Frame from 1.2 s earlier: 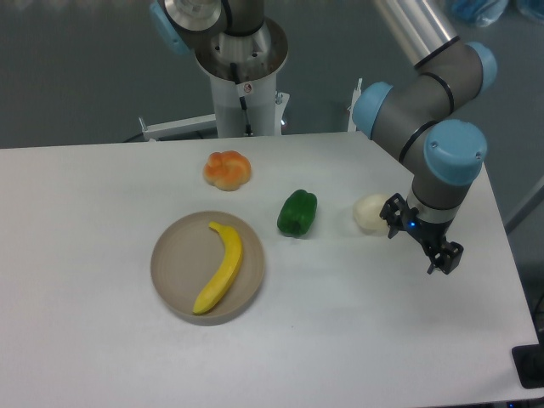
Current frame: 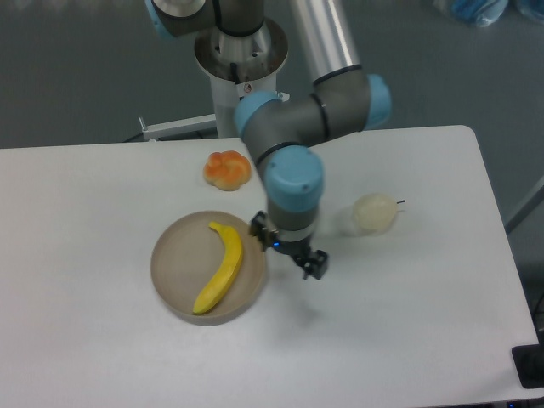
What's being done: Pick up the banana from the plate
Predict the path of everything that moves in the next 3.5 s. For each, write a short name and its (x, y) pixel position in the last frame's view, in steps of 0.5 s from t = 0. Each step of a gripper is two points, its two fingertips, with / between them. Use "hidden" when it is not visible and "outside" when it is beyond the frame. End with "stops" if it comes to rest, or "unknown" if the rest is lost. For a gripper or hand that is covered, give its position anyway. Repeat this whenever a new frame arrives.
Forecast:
yellow banana: (224, 268) (224, 268) (224, 268) (220, 269) (212, 270) (250, 268) (338, 253) (413, 236)
gripper: (306, 272)/(268, 246) (258, 282)/(216, 263) (240, 298)/(197, 282) (227, 298)/(205, 290) (216, 295)/(216, 295) (250, 294)/(250, 294) (337, 282)/(337, 282) (423, 260)/(423, 260)

